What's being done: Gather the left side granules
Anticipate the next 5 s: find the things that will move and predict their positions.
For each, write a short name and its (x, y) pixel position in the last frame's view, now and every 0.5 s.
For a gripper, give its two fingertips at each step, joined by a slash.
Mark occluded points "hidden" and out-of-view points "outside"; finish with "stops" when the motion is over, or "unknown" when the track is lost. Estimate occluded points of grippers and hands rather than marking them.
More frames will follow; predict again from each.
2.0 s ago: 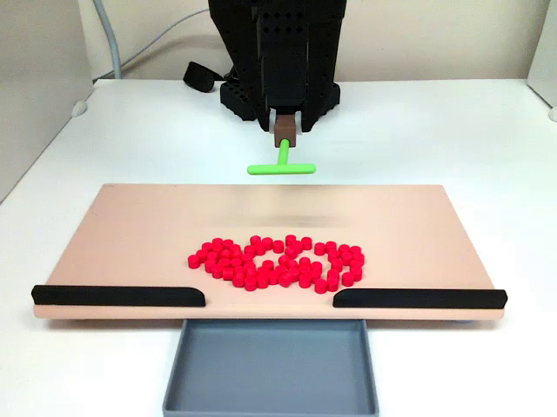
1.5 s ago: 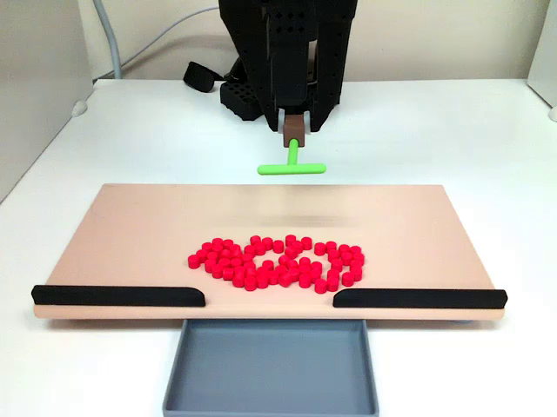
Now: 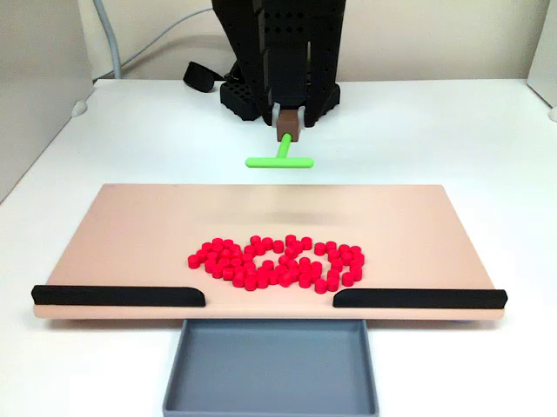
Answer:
green T-shaped pusher with brown handle: (285, 142) (329, 142) (347, 140) (344, 142) (344, 143) (353, 144) (355, 147) (361, 149) (367, 156) (374, 166) (376, 173)
gripper: (277, 127)/(291, 128) (315, 126)/(328, 126) (334, 124)/(348, 124) (335, 126)/(348, 127) (335, 126)/(349, 127) (345, 127)/(358, 129) (358, 127)/(370, 130) (368, 128)/(380, 131) (371, 135)/(383, 139) (377, 145)/(389, 148) (381, 152)/(393, 156)

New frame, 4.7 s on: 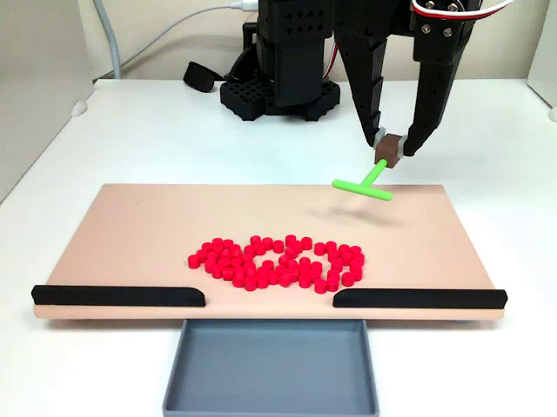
green T-shaped pusher with brown handle: (376, 170) (377, 175) (383, 187) (387, 193) (395, 194) (405, 199) (407, 205) (411, 213) (415, 219) (415, 224) (415, 228)
gripper: (378, 147)/(390, 151) (383, 152)/(395, 157) (393, 162)/(405, 167) (404, 170)/(415, 176) (414, 172)/(425, 178) (427, 176)/(437, 182) (432, 184)/(440, 191) (437, 189)/(445, 196) (437, 201)/(444, 209) (441, 204)/(447, 212) (448, 213)/(454, 221)

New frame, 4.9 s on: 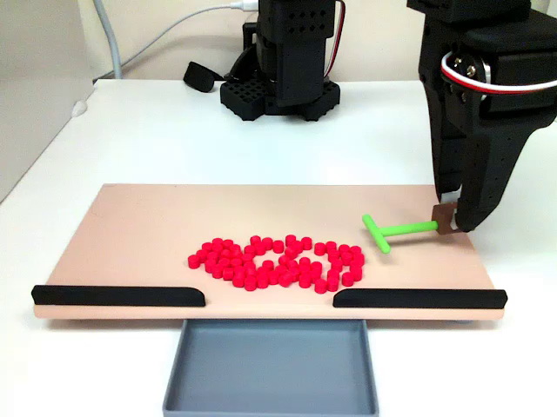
green T-shaped pusher with brown handle: (415, 228) (412, 232) (409, 236) (406, 240) (405, 245) (405, 245) (401, 246) (391, 248) (384, 250) (379, 250) (374, 251)
gripper: (447, 210)/(452, 219) (447, 215)/(452, 224) (448, 220)/(453, 229) (441, 225)/(446, 234) (440, 230)/(445, 240) (439, 232)/(444, 241) (437, 232)/(442, 241) (427, 234)/(432, 244) (419, 236)/(423, 245) (413, 237)/(417, 247) (409, 238)/(413, 247)

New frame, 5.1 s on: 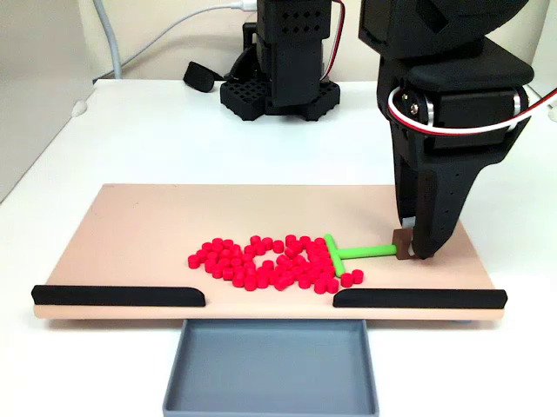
green T-shaped pusher with brown handle: (373, 251) (369, 248) (367, 240) (370, 211) (360, 194) (349, 176) (323, 162) (287, 156) (280, 154) stops
gripper: (409, 238)/(413, 247) (409, 238)/(413, 247) (405, 229)/(409, 238) (409, 199)/(414, 207) (407, 168)/(418, 174) (377, 152)/(390, 156) (317, 141)/(331, 143) (272, 136)/(286, 136) (267, 138)/(282, 138) stops

